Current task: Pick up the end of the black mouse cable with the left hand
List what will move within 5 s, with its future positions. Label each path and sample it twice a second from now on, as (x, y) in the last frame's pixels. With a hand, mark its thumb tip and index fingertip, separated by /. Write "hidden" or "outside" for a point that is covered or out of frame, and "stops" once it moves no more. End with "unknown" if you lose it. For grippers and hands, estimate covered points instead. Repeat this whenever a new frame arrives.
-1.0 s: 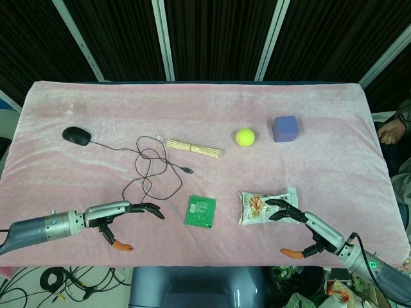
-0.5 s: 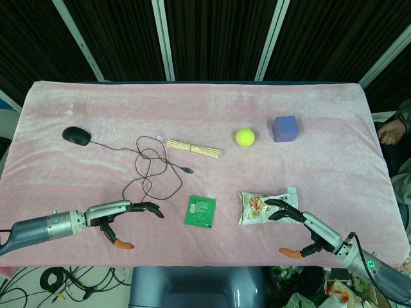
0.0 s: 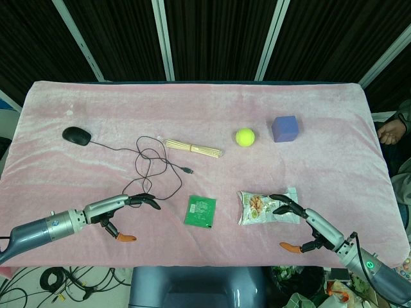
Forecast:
left robot hand: (136, 239)/(160, 209) (134, 215)/(153, 186) (148, 190)/(164, 164) (172, 179)/(186, 158) (182, 175)/(193, 160) (183, 174)/(191, 163) (185, 174)/(190, 166) (187, 174)/(190, 168) (187, 172)/(189, 168) (185, 169)/(187, 166) (172, 166)/(175, 162)
right robot hand: (280, 244)/(272, 213) (298, 231)/(294, 194) (319, 224)/(319, 186) (329, 222)/(331, 185) (331, 222)/(334, 185) stops

